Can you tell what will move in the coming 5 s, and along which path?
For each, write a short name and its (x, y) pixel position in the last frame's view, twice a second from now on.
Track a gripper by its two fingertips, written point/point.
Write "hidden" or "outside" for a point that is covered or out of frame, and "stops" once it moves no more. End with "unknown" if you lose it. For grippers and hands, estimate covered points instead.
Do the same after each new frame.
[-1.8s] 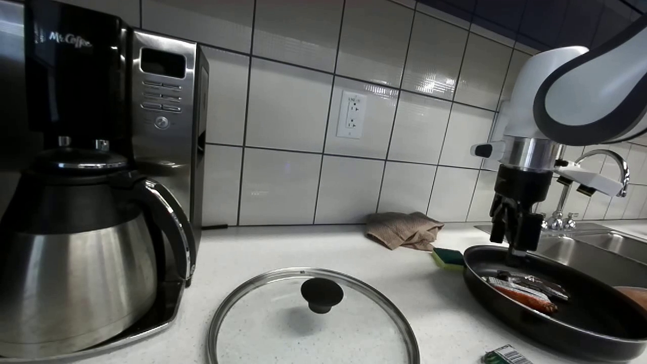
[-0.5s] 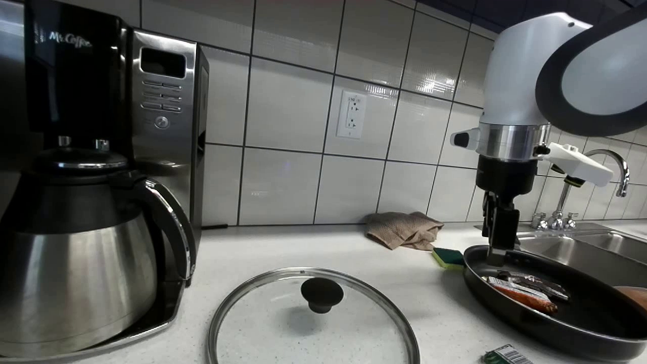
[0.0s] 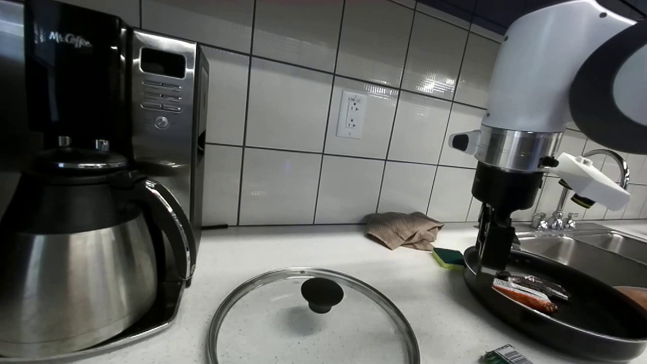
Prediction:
gripper: (479, 249)/(483, 282) (500, 273)/(494, 309) (511, 292)/(497, 329) (514, 311)/(495, 352) (514, 311)/(496, 353) (510, 312)/(492, 354) (499, 320)/(478, 363) (534, 349)/outside (568, 362)/outside (564, 361)/outside outside

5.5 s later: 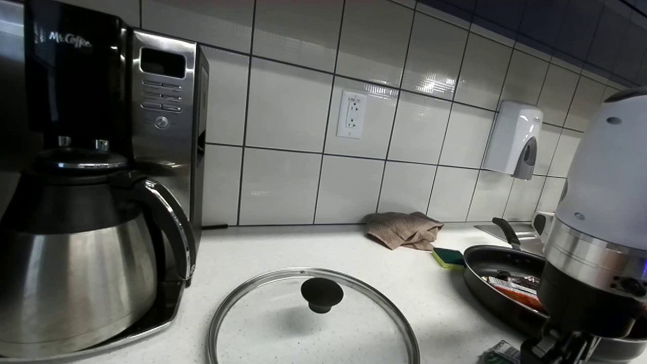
green wrapped snack bar: (532, 363) (532, 363) (546, 346) (563, 322) (571, 296) (568, 291) (547, 298) (532, 304) stops
gripper: outside outside (548, 348)/(537, 360) (562, 315)/(556, 325) (565, 286)/(562, 296) (562, 284)/(563, 295) (539, 294)/(541, 306) (531, 284)/(532, 305) (515, 248)/(516, 277) (497, 240)/(500, 270) (498, 241)/(501, 271)

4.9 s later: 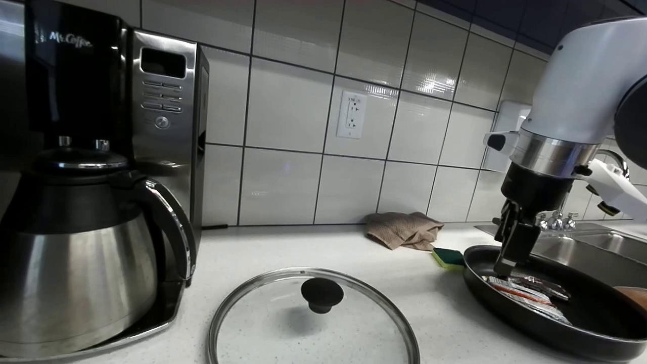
gripper: (498, 241)/(501, 271) (498, 241)/(501, 271) (498, 241)/(501, 271) (496, 240)/(500, 271) (447, 221)/(455, 255) (389, 219)/(395, 255) (360, 218)/(367, 254) (368, 220)/(383, 256) (349, 213)/(364, 250) (325, 223)/(343, 262) (317, 240)/(340, 282)

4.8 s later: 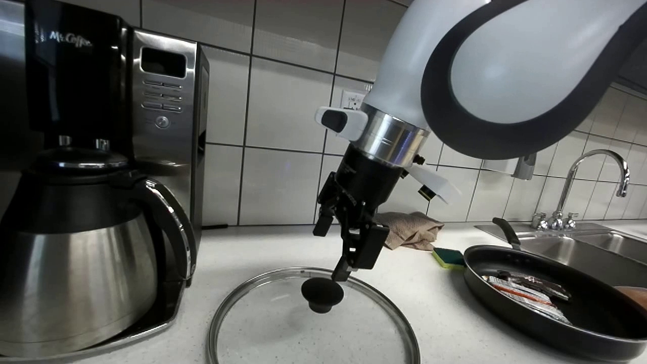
glass lid with black knob: (314, 334) (314, 334) (314, 334) (313, 333) (312, 333) (316, 328) (321, 321) (330, 302) (344, 282) (379, 274) (413, 266)
gripper: (317, 234)/(338, 275) (316, 248)/(342, 290) (309, 264)/(336, 308) (307, 269)/(333, 314) (307, 279)/(324, 309) (309, 278)/(327, 308) (314, 269)/(333, 298) (322, 249)/(340, 275) (336, 231)/(351, 255) (359, 220)/(372, 243) (397, 216)/(411, 239)

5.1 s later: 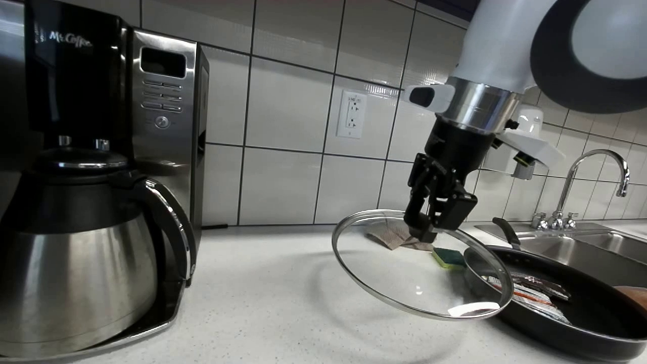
glass lid with black knob: (423, 264) (479, 276) (528, 282) (560, 280) (575, 282) (578, 285) (574, 283) (570, 282) (562, 281) (557, 283) (557, 284)
gripper: (410, 216)/(424, 239) (458, 225)/(474, 249) (508, 231)/(524, 254) (547, 233)/(558, 254) (569, 236)/(573, 255) (574, 242)/(575, 260) (572, 242)/(571, 259) (566, 241)/(564, 257) (557, 240)/(555, 256) (550, 242)/(548, 259) (550, 243)/(548, 259)

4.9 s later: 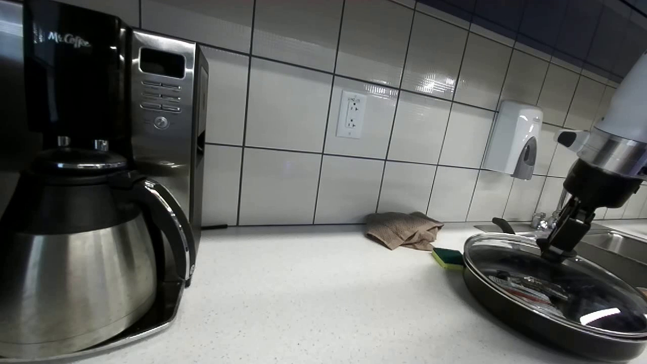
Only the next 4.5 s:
gripper: (550, 243)/(548, 259) (550, 244)/(547, 259) (550, 244)/(547, 260) (552, 240)/(546, 261) (550, 229)/(542, 250) (556, 225)/(543, 244) (552, 244)/(541, 257) (563, 249)/(558, 262) (572, 263)/(581, 282) (578, 266)/(593, 289)

